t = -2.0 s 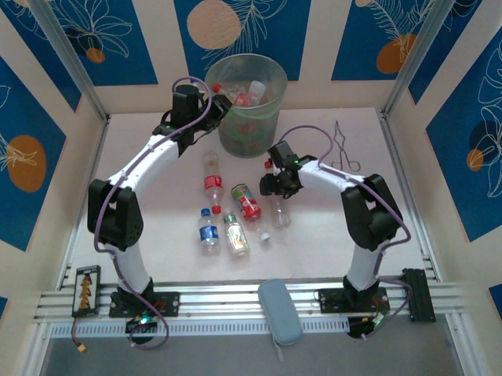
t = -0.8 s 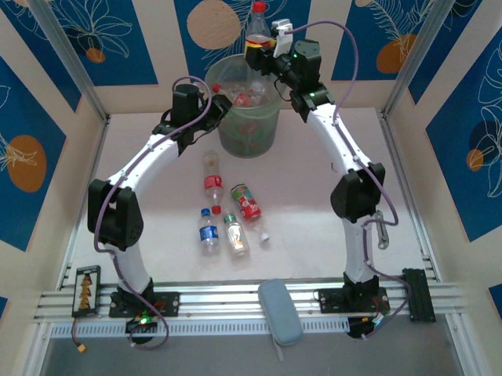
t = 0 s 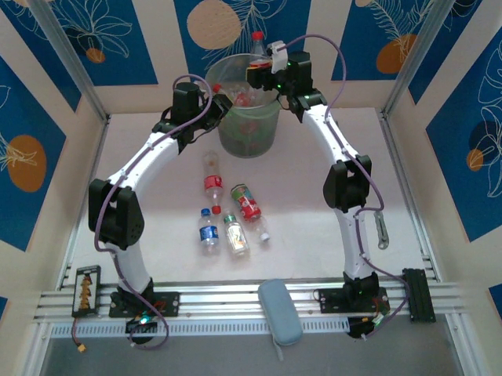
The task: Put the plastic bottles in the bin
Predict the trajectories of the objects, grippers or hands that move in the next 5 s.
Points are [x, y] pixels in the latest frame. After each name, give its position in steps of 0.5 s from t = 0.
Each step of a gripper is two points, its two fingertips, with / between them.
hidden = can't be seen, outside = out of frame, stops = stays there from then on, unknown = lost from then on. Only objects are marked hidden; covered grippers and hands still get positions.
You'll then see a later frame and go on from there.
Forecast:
clear bottle with red cap and label: [259, 72] [256, 77] [252, 83] stops
bottle with red and green label: [250, 211] [250, 211] [250, 211] [250, 211] [252, 210] [254, 208] [254, 207] [274, 170] [281, 113] [277, 61] [267, 61]
robot's right gripper: [249, 70]/[265, 65] [246, 60]/[268, 51] [263, 88]/[287, 81] [262, 179]/[280, 172] [247, 210]/[264, 203] [245, 211]/[262, 205] [249, 207]/[262, 202] [267, 176]/[279, 171] [274, 118]/[286, 114] [272, 59]/[284, 57] [259, 56]/[270, 54]

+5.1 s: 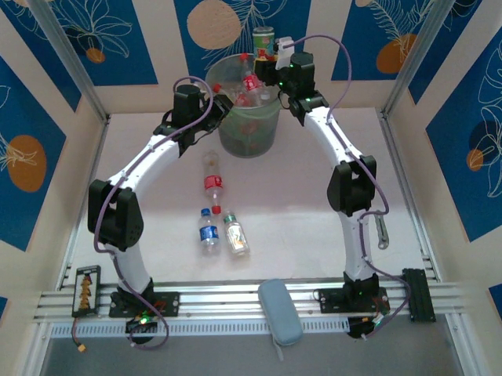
bottle with red and green label: [264, 62] [254, 74] [255, 84] [255, 90] [252, 93] [250, 99] [250, 102] stops
bottle with white label and green neck: [235, 233] [235, 233] [235, 233] [235, 233] [235, 233] [235, 233] [235, 233] [235, 233] [235, 233] [240, 225] [256, 196]
robot's left gripper: [228, 111]/[233, 104] [228, 110]/[233, 104] [229, 111]/[234, 104] [229, 111]/[234, 104] [229, 111]/[234, 104] [229, 111]/[234, 104] [226, 116]/[235, 105] [210, 112]/[219, 99] [182, 149]/[195, 136] [171, 206]/[188, 193] [171, 224]/[188, 211]
robot's right gripper: [257, 61]/[268, 58] [249, 76]/[261, 72] [245, 79]/[266, 71] [252, 63]/[266, 59] [248, 79]/[259, 75] [260, 77]/[281, 71] [268, 151]/[288, 145] [244, 207]/[264, 199] [230, 233]/[251, 221] [236, 232]/[254, 223] [248, 221]/[263, 214]

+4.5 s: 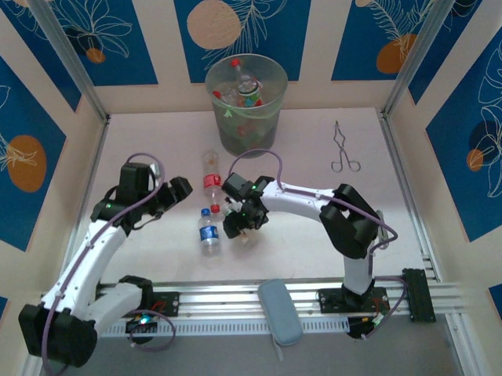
bottle with white label and green neck: [240, 225] [256, 196] [271, 167] [275, 129] [269, 71] [263, 73] [260, 86] [262, 92] stops
robot's left gripper: [172, 201]/[189, 188] [170, 221]/[188, 208] [177, 204]/[194, 191] [197, 127]/[206, 115] [215, 113]/[222, 102] [217, 114]/[224, 104] [219, 114]/[226, 104] [217, 116]/[226, 105] [198, 123]/[216, 110] [184, 209]/[201, 200] [194, 239]/[210, 231]
robot's right gripper: [234, 233]/[253, 223] [247, 222]/[262, 215] [256, 204]/[271, 197] [275, 118]/[293, 114] [262, 62]/[279, 60] [256, 77]/[275, 73] [258, 69]/[278, 64] [281, 74]/[301, 74] [298, 86]/[311, 91] [284, 94]/[295, 99] [279, 95]/[289, 99]

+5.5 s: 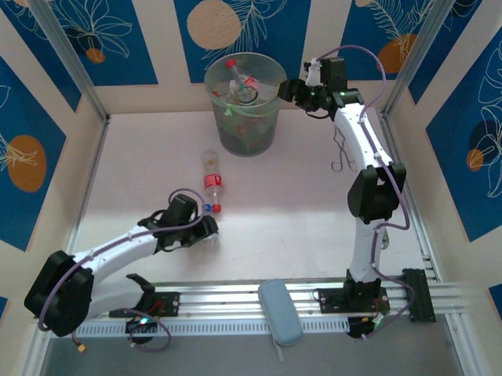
bottle with blue cap and label: [209, 227] [208, 226] [208, 170] [210, 84] [212, 62] [217, 67] [221, 73] [222, 74] stops
robot's left gripper: [202, 235]/[214, 229] [201, 233]/[211, 227] [200, 179]/[211, 175] [203, 91]/[215, 88] [205, 65]/[216, 61] [204, 71]/[219, 67] [203, 71]/[224, 68] [207, 54]/[220, 51] [214, 71]/[225, 68] [214, 72]/[226, 69] [200, 70]/[217, 64]
robot's right gripper: [278, 93]/[290, 98] [278, 87]/[289, 92] [274, 91]/[284, 96] [272, 92]/[280, 96] [271, 93]/[279, 96] [271, 93]/[279, 97] [271, 93]/[279, 97] [271, 93]/[278, 97] [271, 93]/[278, 97] [267, 93]/[279, 99] [281, 77]/[299, 85]

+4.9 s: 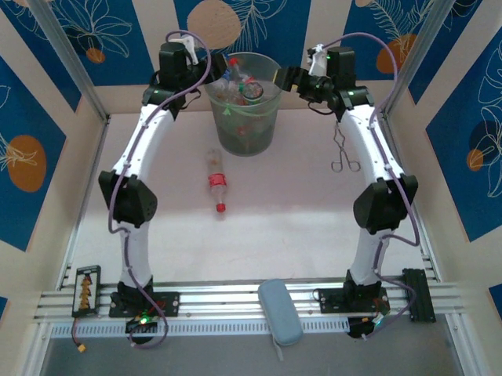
clear bottle with red cap and label: [217, 179] [218, 179] [218, 179] [217, 179] [215, 178] [195, 139] [210, 93] [227, 43] [235, 55] [242, 66] [244, 68]
robot's left gripper: [206, 66]/[222, 61] [182, 142]/[202, 132] [205, 187]/[224, 179] [211, 191]/[226, 186] [210, 189]/[223, 185] [189, 148]/[203, 145] [192, 78]/[208, 80] [222, 61]/[236, 62] [228, 67]/[244, 69] [226, 69]/[247, 71] [227, 74]/[248, 76]
robot's right gripper: [276, 79]/[293, 86] [292, 105]/[311, 111] [298, 133]/[319, 138] [298, 140]/[319, 146] [300, 139]/[320, 145] [300, 138]/[320, 143] [300, 136]/[320, 142] [293, 133]/[311, 140] [292, 132]/[311, 139] [292, 132]/[310, 139] [290, 128]/[306, 135]

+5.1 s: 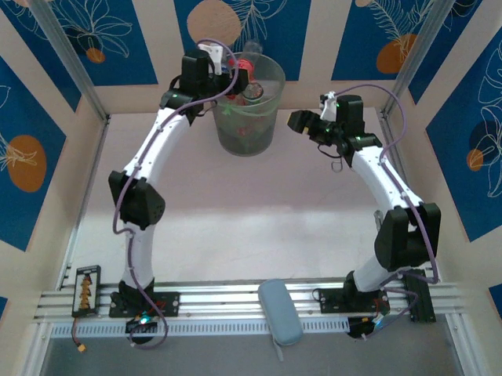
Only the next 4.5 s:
robot's left gripper: [222, 74]/[244, 74] [179, 81]/[192, 71] [197, 95]/[208, 85] [200, 98]/[210, 88] [180, 94]/[195, 83] [140, 156]/[168, 148] [138, 181]/[166, 178] [139, 179]/[167, 177] [144, 179]/[172, 179] [144, 178]/[171, 177]
robot's right gripper: [290, 120]/[304, 128] [280, 89]/[290, 96] [271, 86]/[280, 91] [270, 87]/[280, 92] [287, 88]/[303, 95] [316, 142]/[341, 145] [317, 164]/[342, 165] [316, 172]/[342, 172] [318, 178]/[344, 177] [318, 177]/[343, 177]

